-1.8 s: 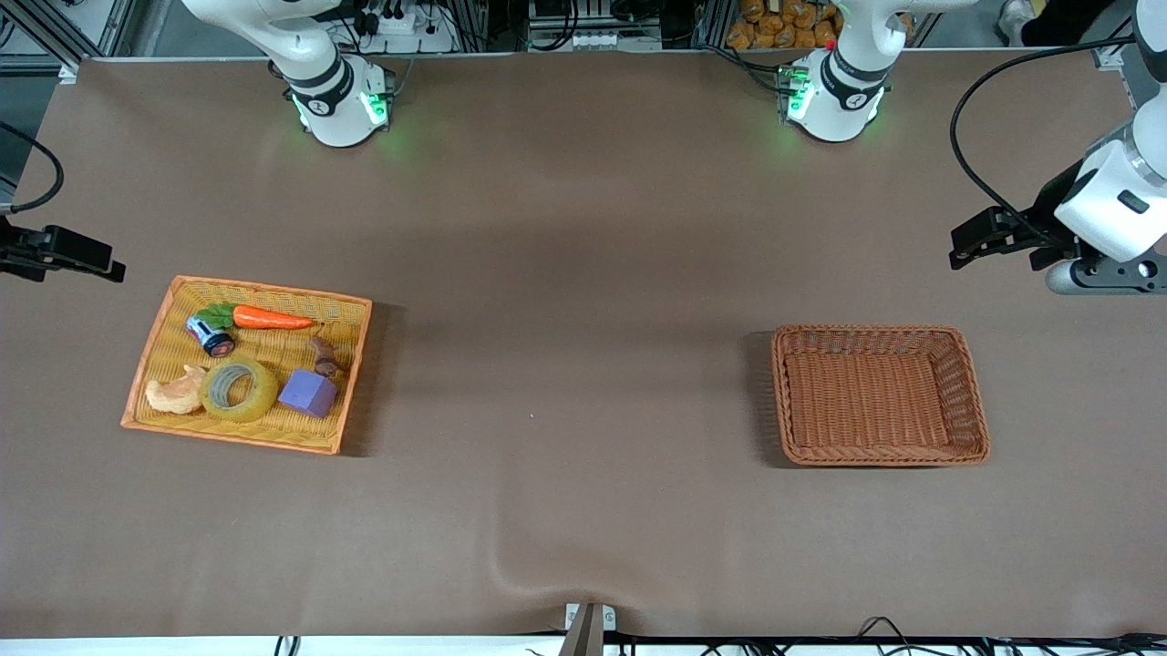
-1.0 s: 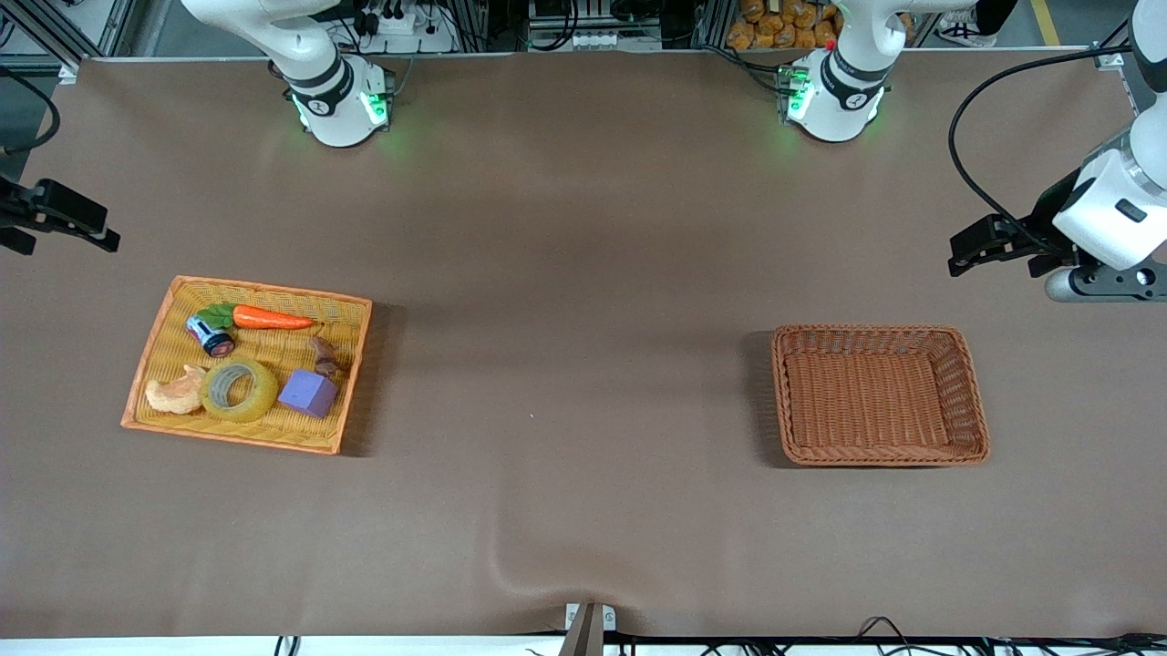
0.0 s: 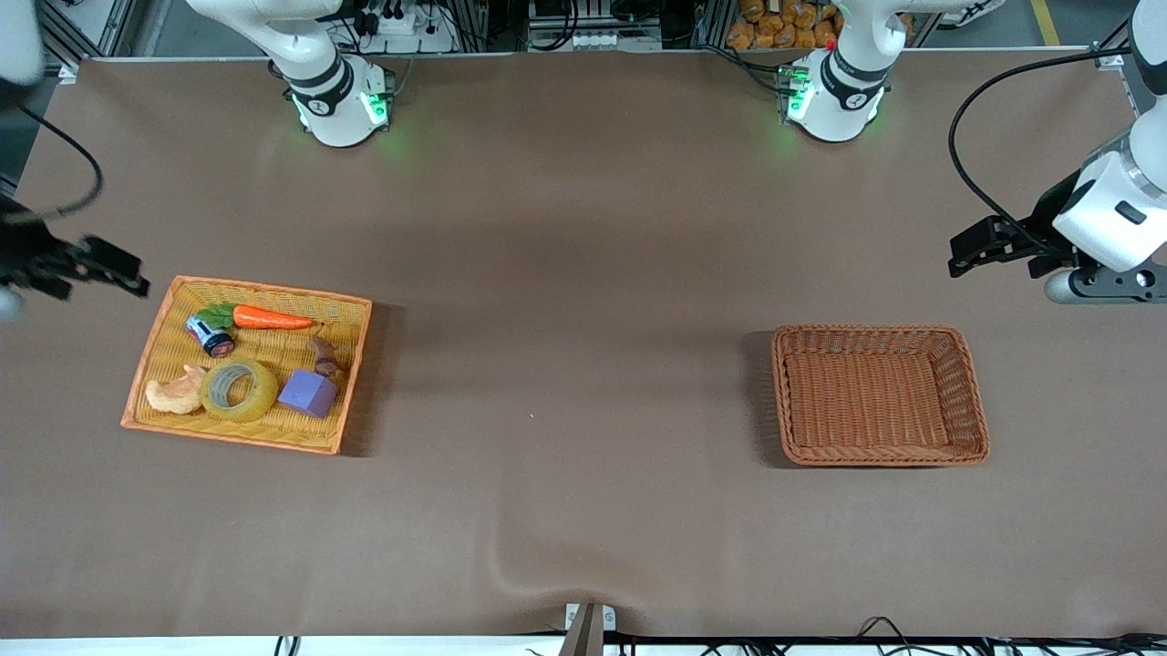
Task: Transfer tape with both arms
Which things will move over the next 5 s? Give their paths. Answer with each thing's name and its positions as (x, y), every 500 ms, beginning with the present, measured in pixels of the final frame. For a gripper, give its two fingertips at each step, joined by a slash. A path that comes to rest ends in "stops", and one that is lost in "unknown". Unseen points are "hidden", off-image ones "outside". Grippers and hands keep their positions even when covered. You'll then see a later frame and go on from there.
yellow tape roll: (239, 388) (239, 388) (239, 388) (240, 389) (239, 395) (204, 381) (391, 366) (526, 357) (588, 354) stops
robot's left gripper: (954, 271)/(1028, 271) (953, 269)/(1026, 268) (940, 218)/(1011, 218) (919, 160)/(986, 163) (840, 111)/(900, 132) (753, 68)/(809, 98) (738, 150)/(783, 179) (877, 234)/(909, 263) (896, 290)/(924, 320) (873, 304)/(904, 314) (768, 319)/(817, 324)
robot's right gripper: (71, 293)/(144, 291) (166, 363)/(226, 353) (218, 388)/(270, 374) (236, 387)/(280, 374) (253, 388)/(265, 384) (206, 364)/(219, 357) (394, 346)/(408, 342) (569, 358)/(581, 355) (607, 351)/(620, 349) (572, 364)/(623, 360) (429, 346)/(493, 348)

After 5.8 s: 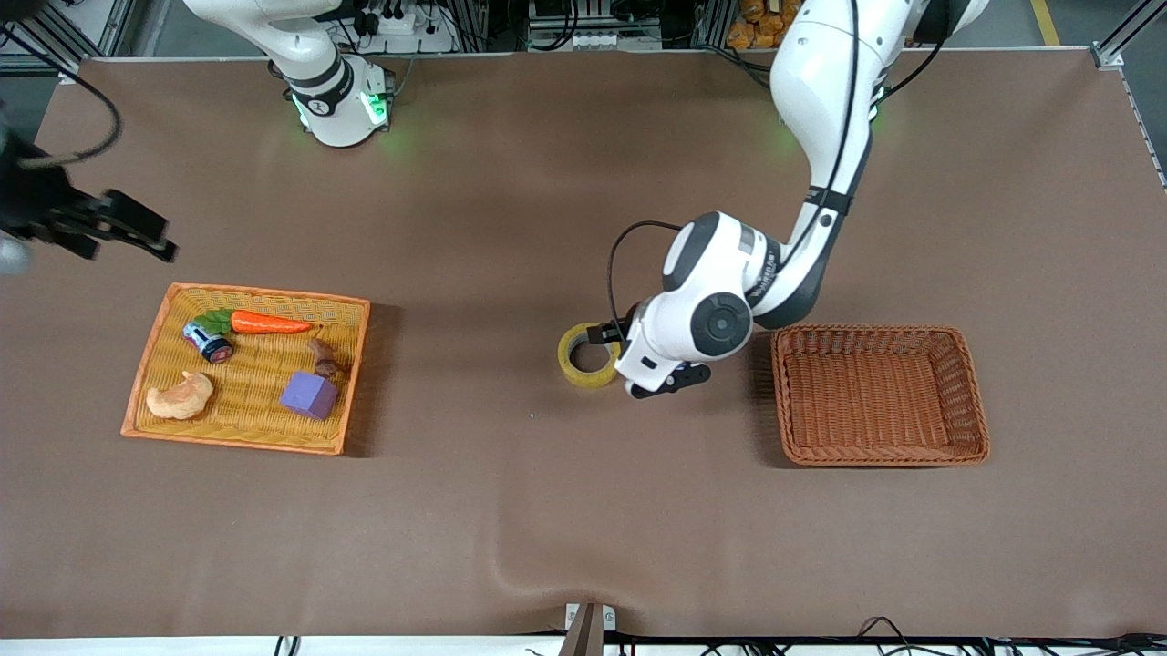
yellow tape roll: (589, 355) (589, 355) (589, 355) (589, 355) (587, 355) (594, 354) (640, 358) (740, 383) (822, 390) (873, 385) (886, 388)
robot's left gripper: (599, 332)/(647, 320) (596, 342)/(641, 329) (604, 350)/(651, 338) (590, 357)/(634, 342) (594, 350)/(613, 343) (601, 344)/(612, 340) (653, 344)/(665, 340) (768, 380)/(780, 375) (848, 390)/(862, 387) (894, 378)/(907, 376) (892, 388)/(946, 381)
robot's right gripper: (95, 252)/(168, 254) outside/(67, 226) outside/(53, 216) outside/(55, 216) outside/(68, 219) (9, 215)/(88, 219) outside/(75, 217) outside/(74, 218) outside/(52, 217) outside/(57, 216) outside/(63, 212)

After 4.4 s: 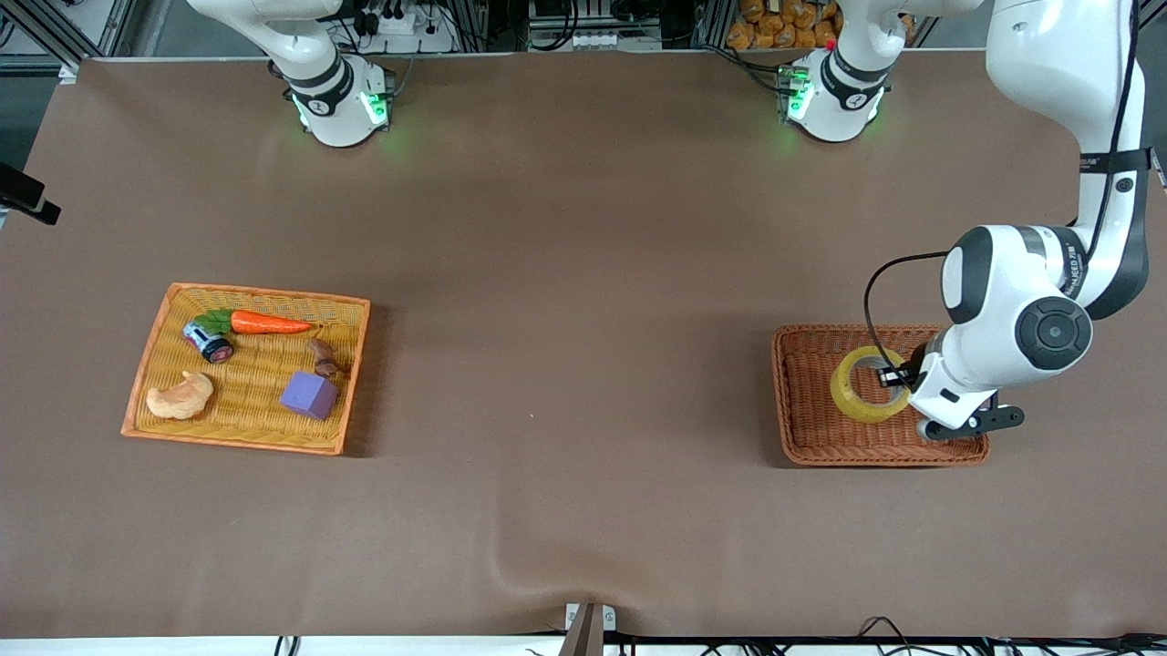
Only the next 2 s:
robot's left gripper: (892, 381)/(905, 379) (886, 385)/(930, 380) (923, 390)/(989, 383) (957, 328)/(1030, 321) (953, 266)/(1031, 272)

